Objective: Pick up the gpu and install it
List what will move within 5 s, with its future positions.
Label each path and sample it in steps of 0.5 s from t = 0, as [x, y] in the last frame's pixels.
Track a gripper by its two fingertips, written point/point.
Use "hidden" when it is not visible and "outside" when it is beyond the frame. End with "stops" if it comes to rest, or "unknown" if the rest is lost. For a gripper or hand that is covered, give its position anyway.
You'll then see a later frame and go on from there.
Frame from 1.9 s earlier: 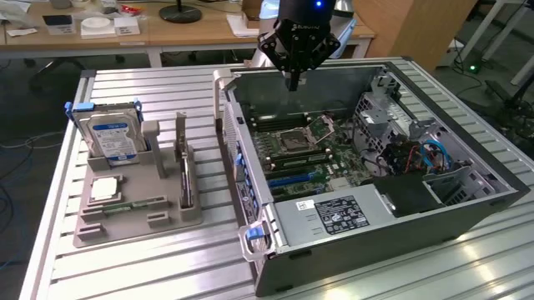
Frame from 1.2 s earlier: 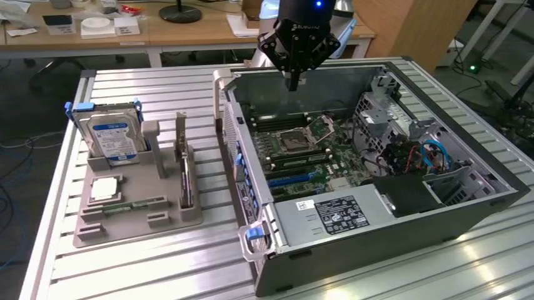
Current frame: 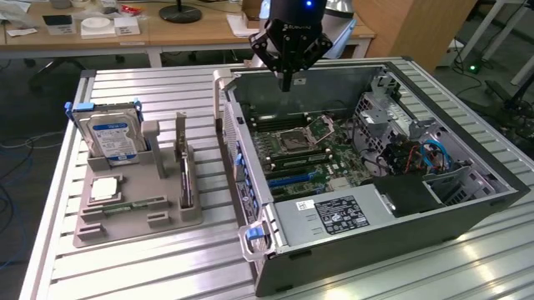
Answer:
gripper: [284, 88]/[284, 88] [279, 89]/[279, 89] [274, 89]/[274, 89] [270, 90]/[270, 90] [266, 90]/[266, 90] [262, 90]/[262, 90] [259, 91]/[259, 91] [255, 91]/[255, 91] [252, 91]/[252, 91] [248, 91]/[248, 92] [246, 92]/[245, 92]

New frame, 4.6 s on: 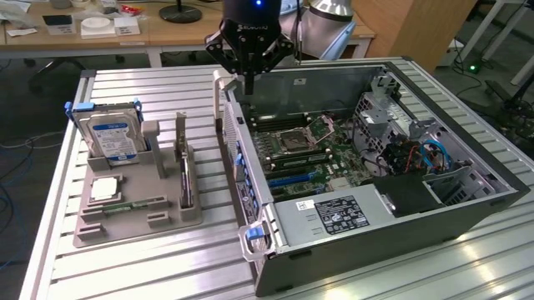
gripper: [248, 92]/[247, 92] [245, 92]/[245, 92] [243, 92]/[242, 92] [240, 92]/[240, 92] [237, 92]/[237, 92] [235, 93]/[235, 93] [232, 93]/[232, 93] [229, 93]/[229, 93] [226, 94]/[225, 94] [223, 94]/[223, 94] [220, 94]/[220, 94]

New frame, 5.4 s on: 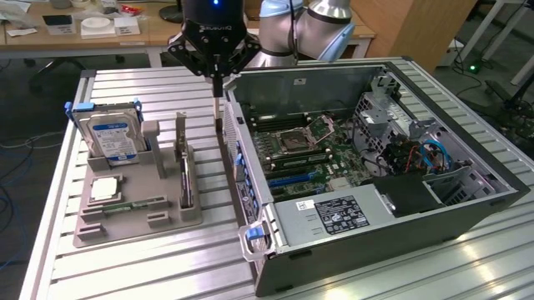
gripper: [218, 94]/[218, 94] [215, 94]/[215, 94] [212, 95]/[212, 95] [209, 95]/[209, 95] [206, 95]/[206, 95] [202, 96]/[202, 96] [199, 96]/[198, 96] [195, 96]/[195, 96] [192, 96]/[192, 96] [188, 97]/[188, 97] [184, 97]/[184, 97]

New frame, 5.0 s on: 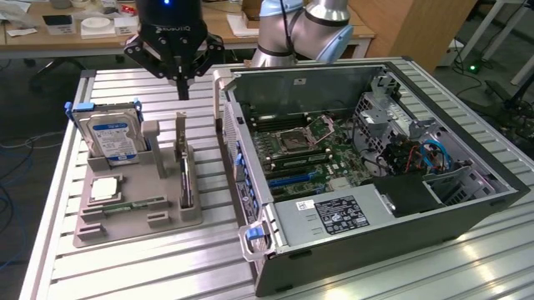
gripper: [184, 97]/[184, 97] [180, 97]/[180, 97] [177, 98]/[177, 98] [173, 98]/[173, 98] [170, 98]/[170, 98] [170, 98]/[170, 98] [170, 98]/[170, 98] [170, 98]/[170, 98] [174, 98]/[166, 99] [183, 97]/[157, 98] [184, 97]/[155, 99]

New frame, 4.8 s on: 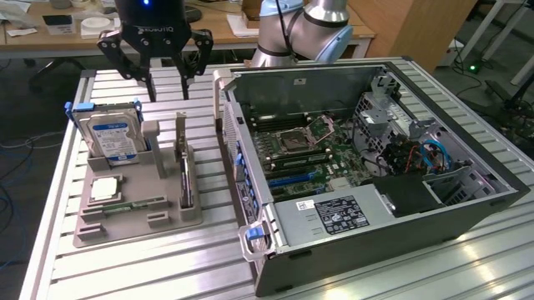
gripper: [185, 97]/[155, 98] [184, 98]/[155, 101] [185, 104]/[156, 107] [186, 111]/[157, 114] [189, 115]/[154, 119] [191, 121]/[157, 124] [192, 125]/[159, 128] [193, 127]/[160, 130] [193, 131]/[161, 134] [194, 135]/[162, 138] [195, 139]/[163, 142]

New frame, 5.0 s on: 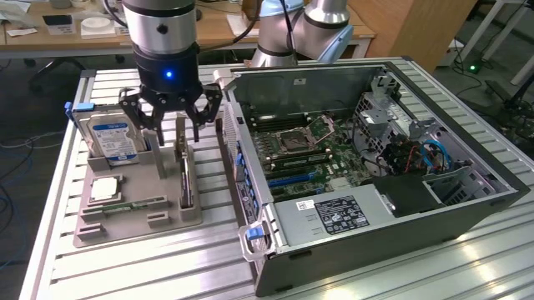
gripper: [195, 139]/[163, 142] [195, 142]/[164, 146] [195, 146]/[165, 149] [196, 149]/[166, 153] [196, 151]/[166, 154] [196, 152]/[166, 156] [197, 156]/[167, 160] [197, 159]/[168, 163] [197, 162]/[169, 166] stops

